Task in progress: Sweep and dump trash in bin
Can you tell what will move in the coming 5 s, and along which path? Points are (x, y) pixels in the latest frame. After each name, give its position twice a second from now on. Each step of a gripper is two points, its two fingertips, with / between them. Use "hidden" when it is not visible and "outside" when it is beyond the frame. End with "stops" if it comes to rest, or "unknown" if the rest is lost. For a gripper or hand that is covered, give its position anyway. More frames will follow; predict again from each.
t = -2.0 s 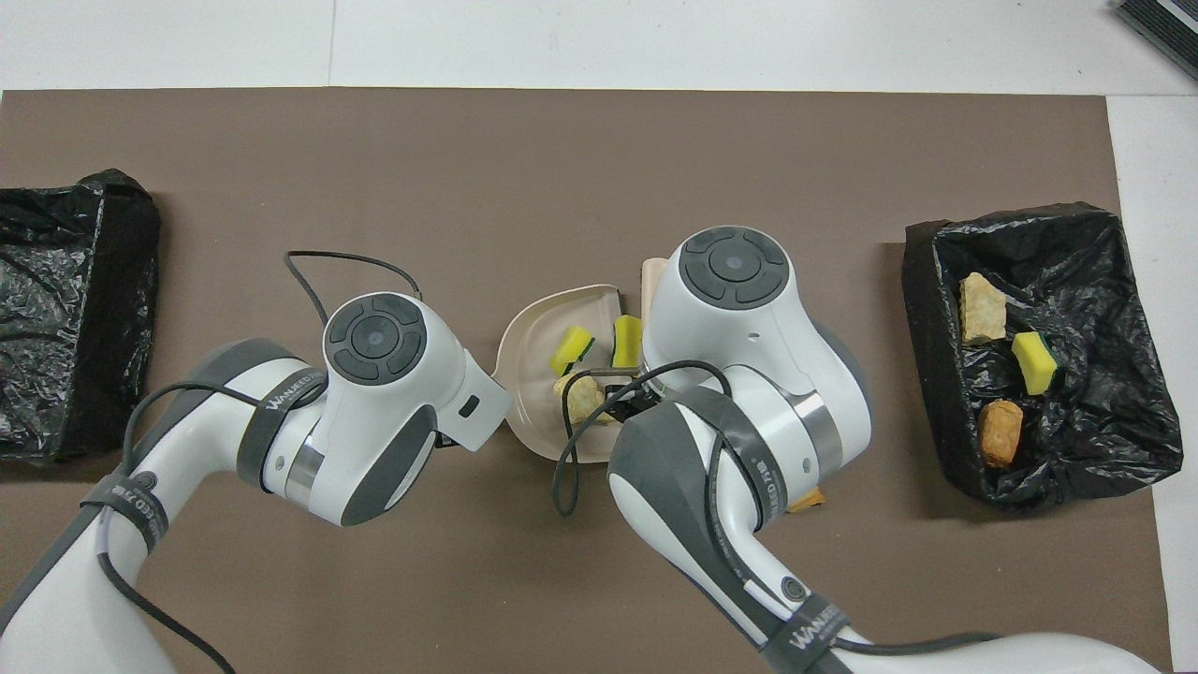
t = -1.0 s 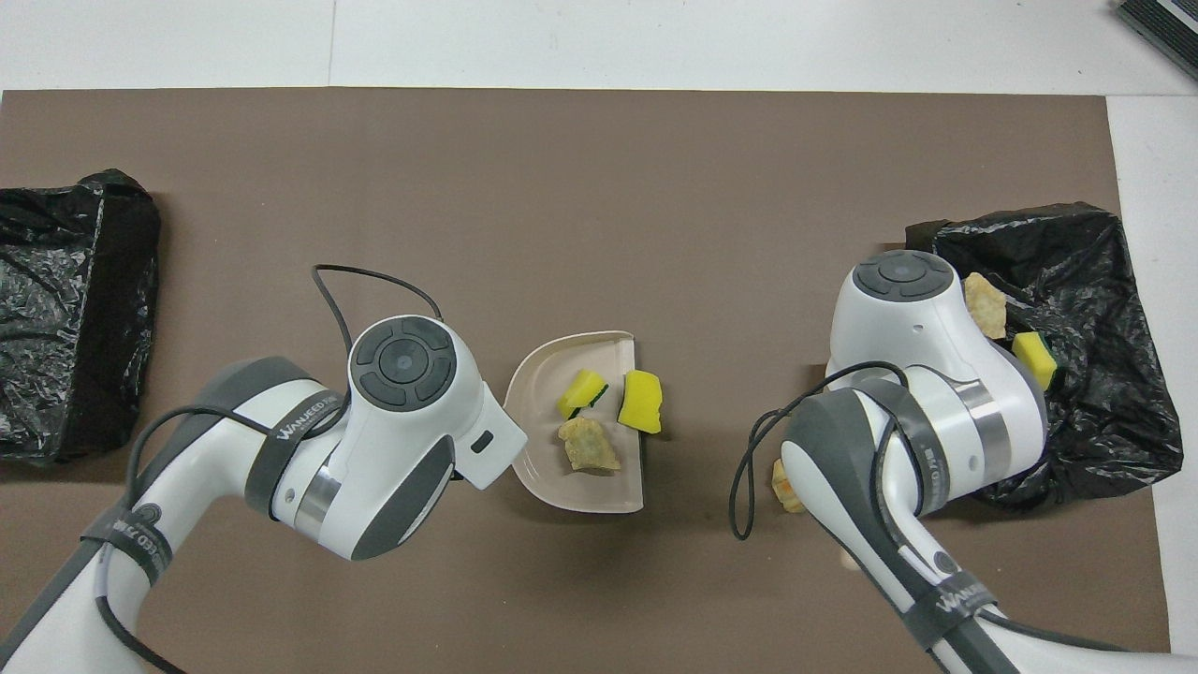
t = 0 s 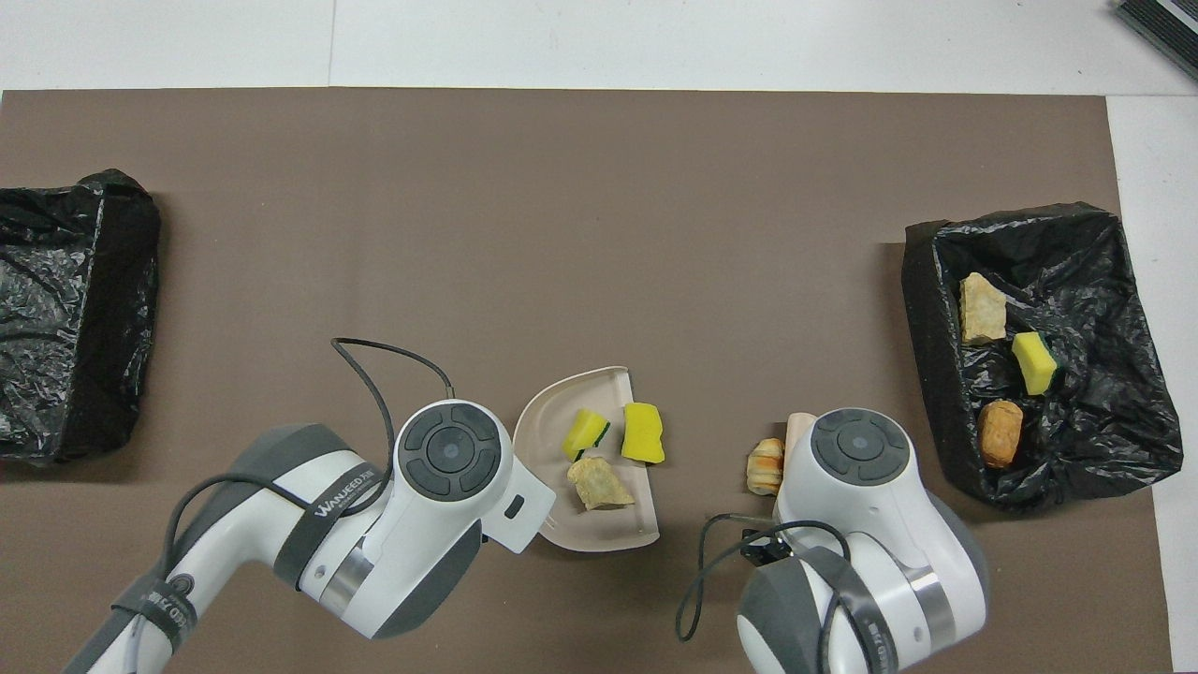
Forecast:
beige dustpan: (567, 466) (563, 466) (527, 435) (506, 412) (467, 372) (392, 326) (332, 281) (240, 266) (128, 285) (35, 348) (5, 341)
beige hand brush: (794, 534) (714, 489) (623, 487) (594, 490) (626, 436) (580, 467) (523, 514) (517, 533) stops
small yellow-green sponge: (586, 433) (584, 431) (512, 399) (491, 375) (432, 336) (350, 290) (293, 249) (202, 228) (127, 221) hidden hidden
larger yellow sponge: (642, 433) (640, 433) (548, 409) (527, 383) (468, 344) (391, 299) (336, 257) (250, 241) (176, 236) hidden hidden
pale bread chunk: (599, 483) (595, 481) (557, 474) (532, 443) (475, 402) (400, 361) (350, 320) (260, 305) (183, 301) hidden hidden
striped orange pastry: (766, 466) (689, 420) (589, 408) (566, 383) (511, 344) (437, 299) (386, 255) (302, 243) (179, 266) (41, 329) (3, 323)
robot's left gripper: (467, 493)/(463, 469) (464, 491)/(460, 467) (446, 472)/(441, 449) (424, 444)/(419, 421) (361, 402)/(357, 379) (270, 363)/(265, 340) (216, 326)/(209, 303) (119, 300)/(116, 275) outside outside outside
robot's right gripper: (804, 575)/(783, 571) (718, 531)/(699, 528) (629, 532)/(610, 531) (602, 538)/(582, 537) (638, 488)/(616, 487) (591, 521)/(570, 521) (534, 559)/(514, 559) (528, 579)/(508, 580) (531, 580)/(508, 581) (560, 564)/(487, 565) (689, 444)/(612, 430)

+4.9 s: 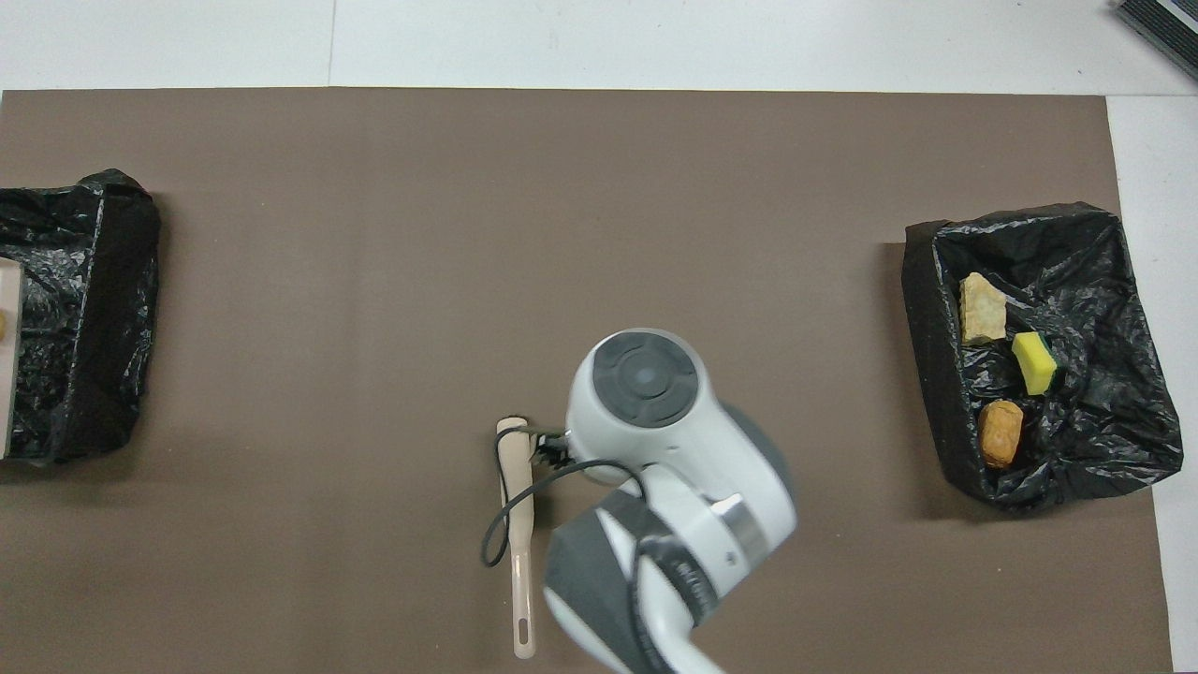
beige dustpan: (6, 359) (2, 272) hidden hidden (19, 315) (83, 262) (222, 236) (353, 225) (469, 222) (510, 231) (513, 232)
striped orange pastry: (0, 326) (15, 313) (52, 311) (45, 313) (47, 313) (47, 313) (47, 313) hidden (47, 313) (47, 313) hidden
robot's left gripper: outside outside outside outside outside outside (141, 325)/(115, 313) (338, 302)/(313, 299) (478, 299)/(454, 299) (511, 298)/(465, 305) (352, 237)/(278, 258)
robot's right gripper: (633, 474)/(558, 465) (942, 368)/(855, 346) (1134, 340)/(1028, 324) outside/(1097, 291) (1193, 294)/(1087, 289) (1169, 287)/(1062, 286) (1193, 313)/(1084, 310) (1187, 362)/(1072, 356) (1189, 378)/(1073, 372) (1178, 369)/(1064, 365) (1171, 359)/(1059, 354)

